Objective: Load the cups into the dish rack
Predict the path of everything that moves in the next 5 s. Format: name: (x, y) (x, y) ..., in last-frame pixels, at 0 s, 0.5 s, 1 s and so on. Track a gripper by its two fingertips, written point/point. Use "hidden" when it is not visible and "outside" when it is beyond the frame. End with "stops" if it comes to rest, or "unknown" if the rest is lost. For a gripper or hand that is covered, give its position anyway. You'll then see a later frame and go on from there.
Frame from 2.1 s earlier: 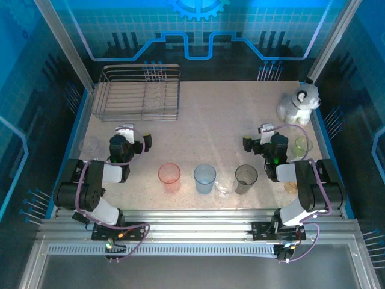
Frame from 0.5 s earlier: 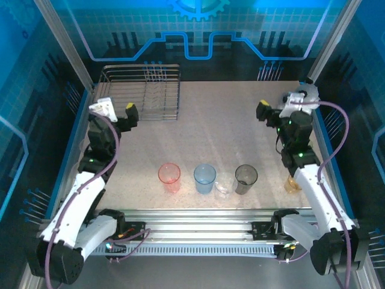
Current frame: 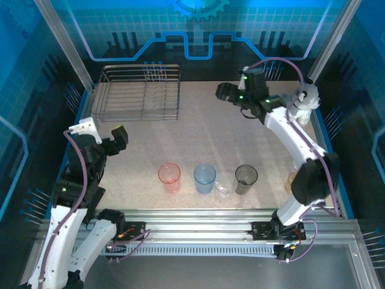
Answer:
wire dish rack: (138, 94) (138, 94) (138, 94) (137, 94) (137, 94) (137, 95) (142, 97) (154, 99) (176, 108) (193, 120) (201, 126)
robot's left gripper: (93, 134)/(119, 127) (101, 146)/(124, 139) (106, 160)/(128, 153) (108, 161)/(129, 154) (108, 161)/(130, 155) (109, 162)/(131, 155) (110, 162)/(131, 156) (110, 162)/(132, 155) (111, 161)/(133, 155) (113, 161)/(135, 154) (116, 162)/(137, 155)
robot's right gripper: (220, 91)/(236, 96) (187, 100)/(203, 102) (177, 107)/(190, 107) (173, 97)/(181, 98) (174, 100)/(182, 101) (177, 100)/(179, 100) (184, 99)/(185, 99) (194, 102)/(194, 102) (221, 115)/(221, 115) (241, 131)/(241, 131) (248, 137)/(248, 137)

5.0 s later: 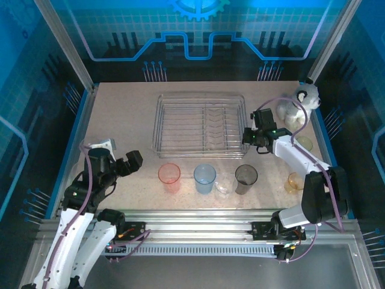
translucent red cup: (170, 178) (170, 178) (170, 178) (170, 178) (170, 178) (170, 178) (170, 178) (170, 178) (177, 162) (191, 135) (191, 131)
robot's left gripper: (116, 162)/(137, 155) (118, 162)/(138, 155) (120, 159)/(140, 152) (120, 162)/(139, 154) (119, 165)/(137, 156) (118, 165)/(136, 156) (118, 165)/(136, 157) (116, 167)/(135, 157) (127, 158)/(143, 152) (156, 139)/(163, 141) (172, 138)/(176, 143)
robot's right gripper: (248, 136)/(248, 136) (247, 139)/(257, 140) (242, 132)/(255, 132) (193, 146)/(206, 139) (169, 163)/(180, 153) (171, 169)/(179, 161) (174, 170)/(178, 166) (176, 167)/(176, 167) (189, 148)/(189, 147) (215, 124)/(215, 124) (210, 124)/(210, 124)

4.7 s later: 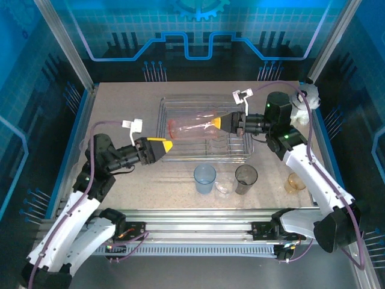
wire dish rack: (203, 129) (203, 129) (203, 129) (203, 129) (203, 129) (203, 129) (203, 129) (203, 132) (202, 134) (202, 137) (203, 138)
translucent red cup: (194, 127) (188, 133) (186, 134) (185, 133) (177, 118) (171, 117) (171, 117) (173, 117) (172, 119) (171, 122) (170, 123)
robot's left gripper: (166, 140)/(171, 143) (172, 135)/(175, 143) (177, 137)/(179, 143) (177, 138)/(179, 142) (164, 131)/(174, 132) (154, 121)/(170, 120) (158, 116)/(173, 117) (160, 115)/(175, 117) (160, 118)/(175, 120) (159, 120)/(173, 123) (162, 122)/(176, 125)
robot's right gripper: (213, 122)/(213, 122) (206, 127)/(206, 127) (201, 129)/(201, 129) (200, 129)/(200, 129) (211, 127)/(219, 127) (248, 139)/(260, 139) (249, 144)/(255, 144) (250, 144)/(251, 144) (249, 149)/(249, 149) (251, 152)/(251, 152) (251, 155)/(253, 155)

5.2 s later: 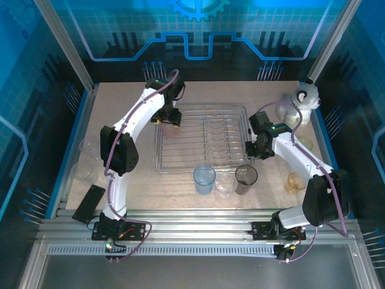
translucent blue cup: (204, 179) (204, 179) (204, 179) (204, 179) (204, 179) (204, 179) (204, 179) (203, 180) (203, 180) (202, 181) (199, 171)
robot's left gripper: (159, 123)/(173, 125) (159, 121)/(172, 123) (157, 120)/(175, 122) (155, 116)/(176, 118) (147, 123)/(169, 123) (148, 152)/(165, 152) (146, 151)/(162, 151) (146, 151)/(162, 151) (146, 152)/(162, 151) (146, 153)/(162, 152) (149, 152)/(162, 154)
robot's right gripper: (251, 156)/(255, 155) (249, 158)/(257, 157) (249, 155)/(260, 154) (250, 156)/(262, 154) (253, 153)/(266, 152) (221, 157)/(232, 152) (208, 166)/(217, 158) (208, 169)/(214, 163) (208, 171)/(212, 167) (209, 171)/(209, 170) (202, 167)/(202, 167)

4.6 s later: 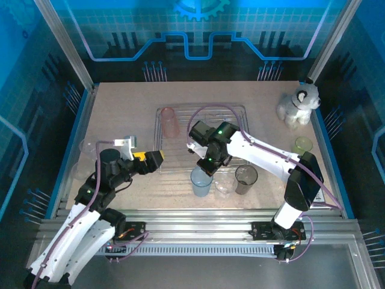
translucent blue cup: (202, 181) (198, 168) (194, 156) (191, 143) (189, 140) (188, 140) (187, 137) (183, 137) (178, 137) (172, 138) (170, 140)
robot's left gripper: (146, 153)/(162, 152) (151, 151)/(163, 155) (162, 148)/(170, 156) (172, 145)/(178, 152) (179, 145)/(183, 151) (180, 143)/(183, 148) (180, 142)/(183, 145) (168, 139)/(180, 139) (164, 142)/(179, 142) (161, 139)/(177, 141) (159, 139)/(175, 143)
robot's right gripper: (208, 170)/(208, 170) (201, 163)/(201, 163) (210, 141)/(210, 141) (209, 135)/(209, 135) (207, 132)/(207, 132) (206, 133)/(206, 133) (206, 133)/(206, 132) (246, 133)/(250, 138) (255, 136)/(263, 139) stops

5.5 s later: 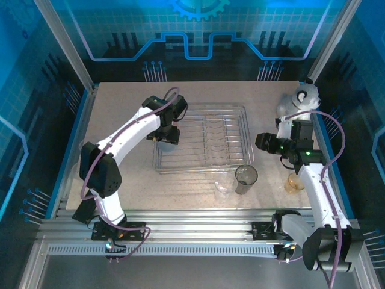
robot's left gripper: (155, 139)/(171, 142) (156, 140)/(171, 143) (156, 141)/(171, 143) (153, 140)/(172, 143) (152, 135)/(174, 138) (147, 135)/(170, 136) (151, 143)/(172, 143) (153, 146)/(173, 147) (154, 146)/(174, 148) stops
robot's right gripper: (257, 138)/(266, 140) (257, 139)/(266, 140) (257, 139)/(265, 141) (257, 140)/(266, 141) (257, 141)/(265, 143) (258, 141)/(267, 144) (249, 158)/(260, 160) (249, 166)/(260, 167) (247, 171)/(258, 172) (249, 172)/(259, 172) (252, 172)/(258, 173)

